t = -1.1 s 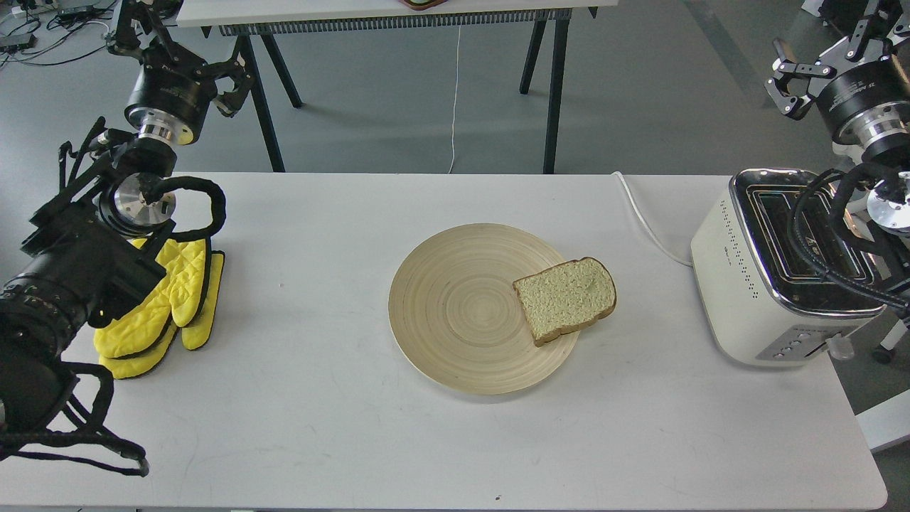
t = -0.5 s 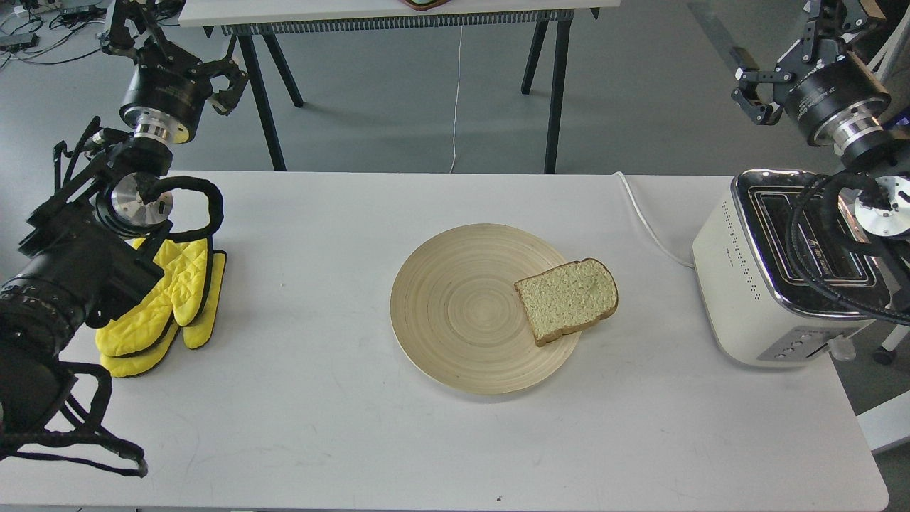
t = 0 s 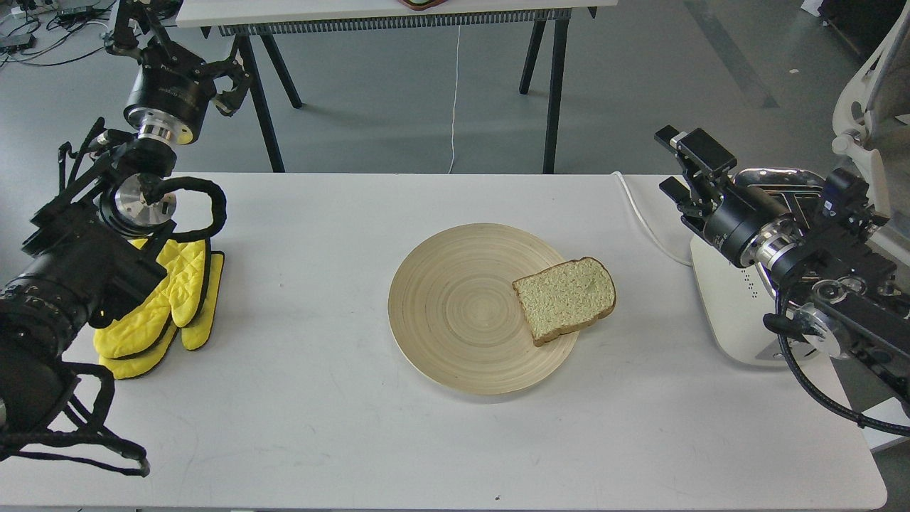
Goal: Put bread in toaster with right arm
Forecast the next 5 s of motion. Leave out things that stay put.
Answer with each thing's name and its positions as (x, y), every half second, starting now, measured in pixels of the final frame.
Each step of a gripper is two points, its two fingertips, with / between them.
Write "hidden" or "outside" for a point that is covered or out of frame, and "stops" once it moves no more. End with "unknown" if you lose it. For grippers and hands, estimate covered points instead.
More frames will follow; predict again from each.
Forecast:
slice of bread: (566, 299) (566, 299) (566, 299) (564, 299) (573, 277) (754, 172) (850, 195) (812, 208) (792, 239) stops
right gripper: (667, 185)/(664, 134) (639, 267)/(624, 234) (607, 293)/(600, 271) (594, 297)/(587, 284) (603, 269)/(597, 257) (789, 161)/(786, 146) (887, 181)/(884, 166) (835, 192)/(833, 179) (810, 222)/(809, 208) (818, 117)/(799, 68) (756, 60)/(805, 3)

